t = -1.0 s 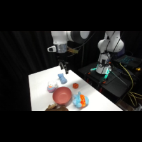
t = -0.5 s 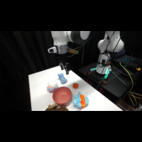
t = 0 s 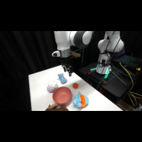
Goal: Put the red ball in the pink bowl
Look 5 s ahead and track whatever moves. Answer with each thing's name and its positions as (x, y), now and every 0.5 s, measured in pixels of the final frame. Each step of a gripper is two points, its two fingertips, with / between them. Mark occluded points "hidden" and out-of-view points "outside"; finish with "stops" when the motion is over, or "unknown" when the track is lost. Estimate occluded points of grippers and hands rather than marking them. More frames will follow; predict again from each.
small red ball: (76, 86) (76, 86) (76, 86) (76, 86) (76, 86) (76, 86) (75, 85) (74, 83) (72, 82) (67, 85) (65, 88)
gripper: (66, 72)/(70, 76) (70, 73)/(75, 78) (73, 76)/(77, 80) (73, 81)/(78, 85) (76, 84)/(80, 89) (76, 86)/(79, 89) (77, 87)/(77, 87) (76, 85)/(76, 85) (73, 81)/(74, 81) (69, 84)/(69, 84) (67, 88)/(67, 88)

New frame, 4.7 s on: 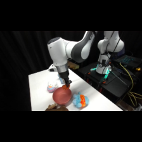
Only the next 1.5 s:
small red ball: (66, 87) (64, 89) (66, 95) (66, 98)
gripper: (68, 86)/(68, 86) (66, 88)/(66, 88) (62, 86)/(65, 89) (60, 84)/(65, 89)

